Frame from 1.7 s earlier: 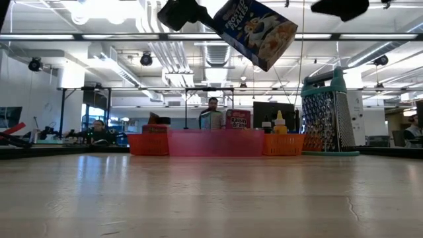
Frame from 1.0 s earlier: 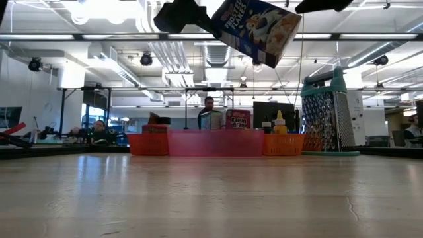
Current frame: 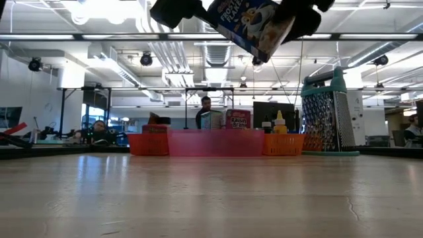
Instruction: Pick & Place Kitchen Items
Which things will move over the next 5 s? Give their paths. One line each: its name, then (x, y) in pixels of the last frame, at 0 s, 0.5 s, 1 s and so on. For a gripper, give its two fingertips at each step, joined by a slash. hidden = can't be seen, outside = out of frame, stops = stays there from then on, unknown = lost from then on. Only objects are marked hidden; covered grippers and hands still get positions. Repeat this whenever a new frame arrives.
blue Frosted Flakes cereal box: (250, 20) (250, 20) (251, 20) (251, 20) (250, 18) (252, 11) hidden hidden hidden hidden hidden
robot's left gripper: outside/(214, 24) outside/(215, 24) outside/(216, 24) outside/(216, 24) outside/(212, 26) outside/(208, 14) outside/(198, 9) (165, 36)/(171, 54) (194, 0)/outside outside outside
robot's right gripper: (274, 18)/(273, 42) (264, 32)/(264, 51) (260, 44)/(261, 58) (261, 46)/(261, 53) (262, 45)/(262, 52) (263, 38)/(262, 46) (272, 31)/(270, 39) (299, 4)/(290, 18) outside outside outside

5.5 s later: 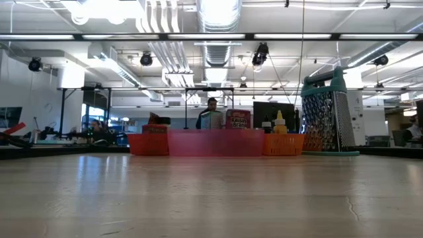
blue Frosted Flakes cereal box: hidden hidden hidden hidden hidden (225, 37) (211, 73) (202, 100) (207, 115) (208, 127) (207, 129)
robot's left gripper: outside outside outside outside outside (228, 26)/(232, 22) (209, 64)/(213, 63) (204, 90)/(207, 89) (207, 106)/(210, 106) (208, 119)/(211, 119) (208, 121)/(211, 121)
robot's right gripper: outside outside outside outside outside (328, 30)/(320, 50) (331, 44)/(328, 59) (316, 39)/(319, 52) (314, 40)/(319, 53) (313, 41)/(319, 54) (314, 44)/(319, 55)

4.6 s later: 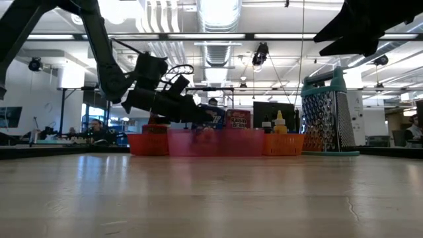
robot's left gripper: (208, 120)/(211, 119) (207, 122)/(211, 122) (206, 124)/(211, 124) (205, 120)/(211, 120) (202, 85)/(208, 82) (179, 34)/(179, 28) (158, 22)/(158, 21) (141, 38)/(141, 38) (129, 57)/(129, 56) (128, 73)/(128, 73) (128, 77)/(128, 77)
robot's right gripper: (313, 42)/(319, 54) (314, 44)/(319, 54) (314, 44)/(319, 54) (314, 44)/(319, 54) (314, 43)/(319, 55) (310, 24)/(312, 35) (320, 12)/(319, 12) (312, 42)/(312, 42) (318, 54)/(318, 54) (321, 76)/(321, 76) (319, 76)/(319, 76)

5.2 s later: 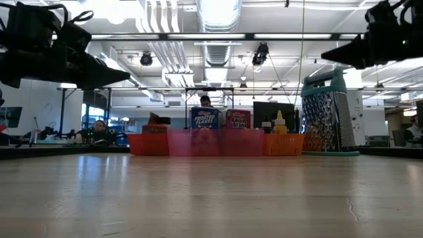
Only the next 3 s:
robot's left gripper: (128, 77)/(128, 77) (120, 56)/(119, 56) (105, 66)/(105, 66) (102, 64)/(102, 63) stops
robot's right gripper: (320, 62)/(320, 62) (321, 51)/(321, 51) stops

